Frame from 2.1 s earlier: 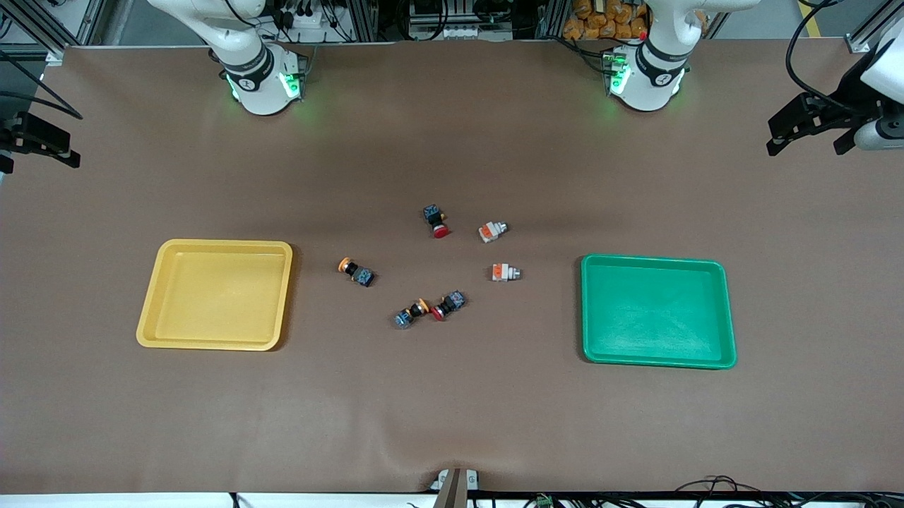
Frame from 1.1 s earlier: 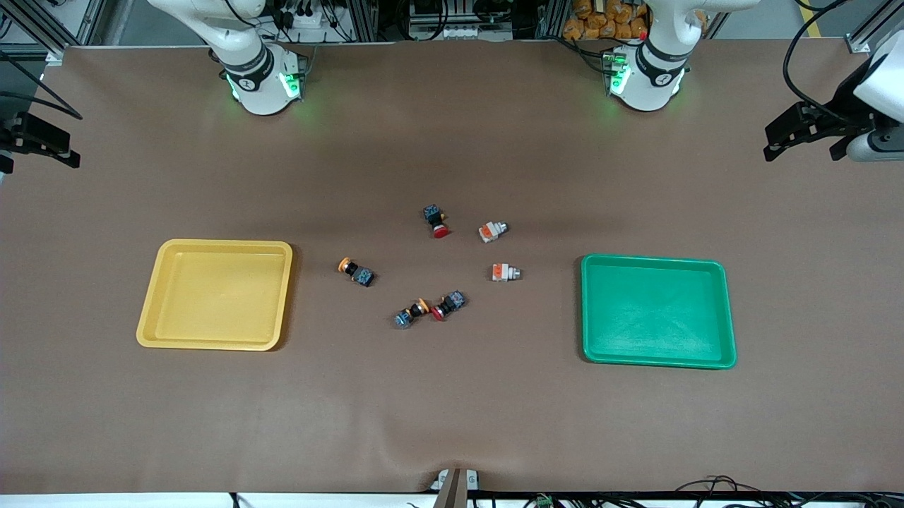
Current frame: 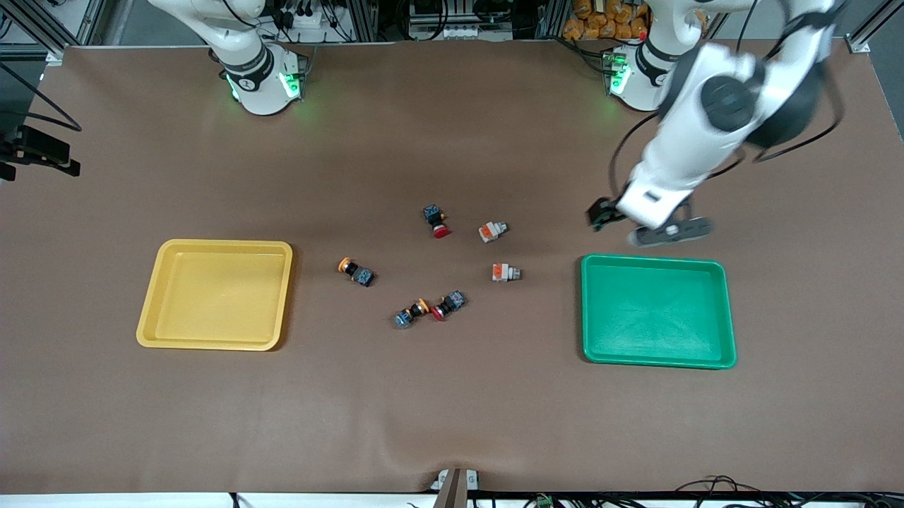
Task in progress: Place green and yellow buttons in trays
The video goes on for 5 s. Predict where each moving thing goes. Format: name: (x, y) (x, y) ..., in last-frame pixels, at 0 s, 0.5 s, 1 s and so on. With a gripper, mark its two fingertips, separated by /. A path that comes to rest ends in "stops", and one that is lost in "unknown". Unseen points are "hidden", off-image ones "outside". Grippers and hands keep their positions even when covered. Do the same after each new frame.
robot's left gripper: (599, 229)/(643, 222) (534, 256)/(572, 247) (499, 263)/(536, 261) (493, 274)/(529, 276) (494, 276)/(521, 278) (518, 289)/(545, 289) (609, 306)/(638, 302) (614, 309)/(641, 305) (608, 309)/(635, 305) (600, 311)/(638, 305) (588, 307)/(628, 303)
robot's right gripper: (18, 175)/(78, 171) (38, 195)/(94, 190) (74, 230)/(123, 227) (87, 234)/(133, 230) (169, 263)/(212, 253) (226, 268)/(268, 254) (285, 279)/(322, 263) (323, 279)/(357, 262) (340, 285)/(372, 268) (351, 283)/(368, 274) (323, 289)/(341, 281)

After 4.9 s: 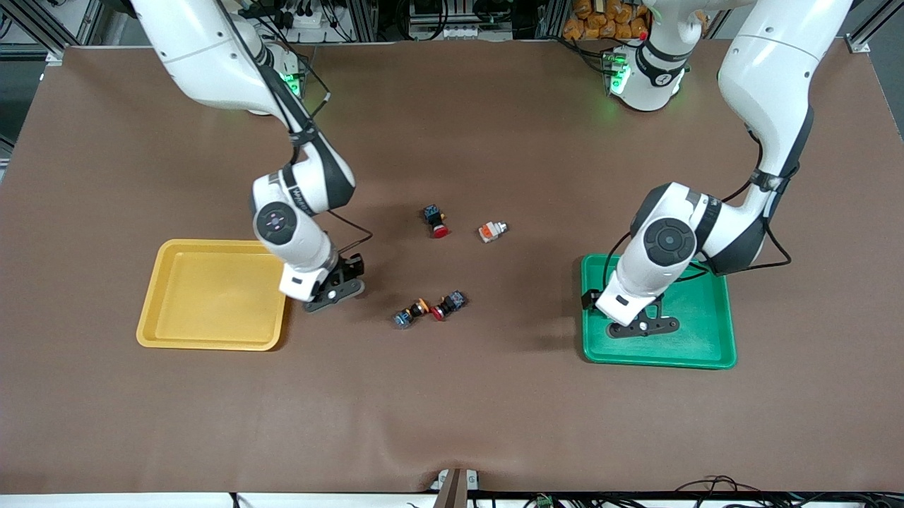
white and orange button: (493, 231) (493, 231) (493, 231) hidden hidden hidden hidden hidden hidden hidden (653, 298)
robot's left gripper: (594, 310)/(634, 306) (554, 287)/(592, 279) (503, 256)/(536, 241) (482, 244)/(513, 228) (481, 246)/(510, 229) (481, 242)/(508, 226) (482, 245)/(503, 234) (512, 278)/(536, 268) (599, 288)/(625, 281) (650, 302)/(677, 297) (647, 307)/(673, 302)
robot's right gripper: (335, 288)/(353, 280) (236, 294)/(256, 289) (184, 287)/(203, 285) (185, 289)/(203, 289) (173, 290)/(204, 289) (181, 291)/(216, 290) (208, 289)/(243, 297) (273, 292)/(306, 309) (356, 305)/(383, 329) (385, 307)/(410, 330) (393, 313)/(413, 331)

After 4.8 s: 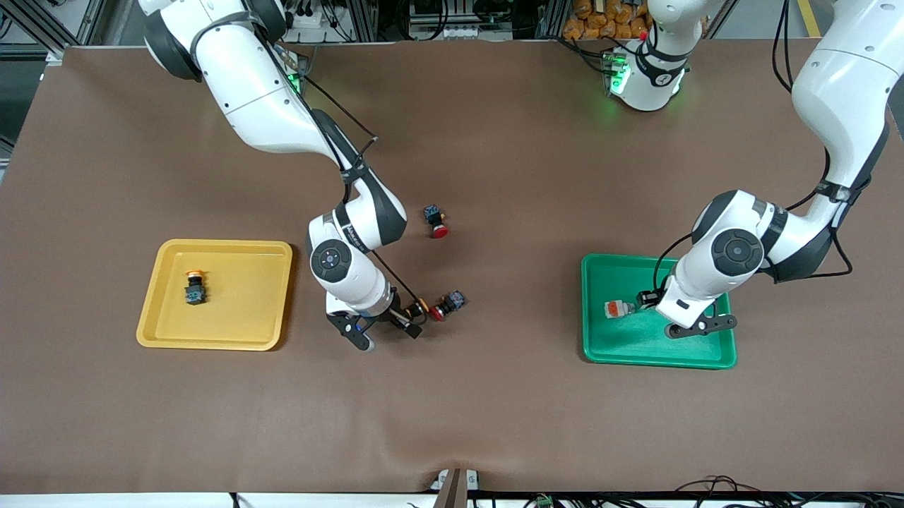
yellow-capped button: (412, 312) (405, 310) (350, 307) (295, 305) (251, 300) (239, 294) stops
robot's left gripper: (648, 307)/(675, 301) (644, 306)/(671, 301) (640, 307)/(666, 302) (643, 302)/(672, 296) (662, 313)/(704, 305) (721, 307)/(773, 302) (763, 276)/(822, 277) (772, 255)/(837, 256) (779, 239)/(845, 242) (787, 226)/(849, 233) (768, 214)/(828, 219)
robot's right gripper: (389, 310)/(414, 332) (398, 319)/(408, 326) (354, 312)/(365, 319) (286, 310)/(299, 315) (240, 313)/(254, 315) (226, 303)/(242, 305) (204, 301)/(243, 306) (149, 290)/(197, 296) (91, 261)/(147, 266) (26, 200)/(86, 205) (55, 185)/(109, 187)

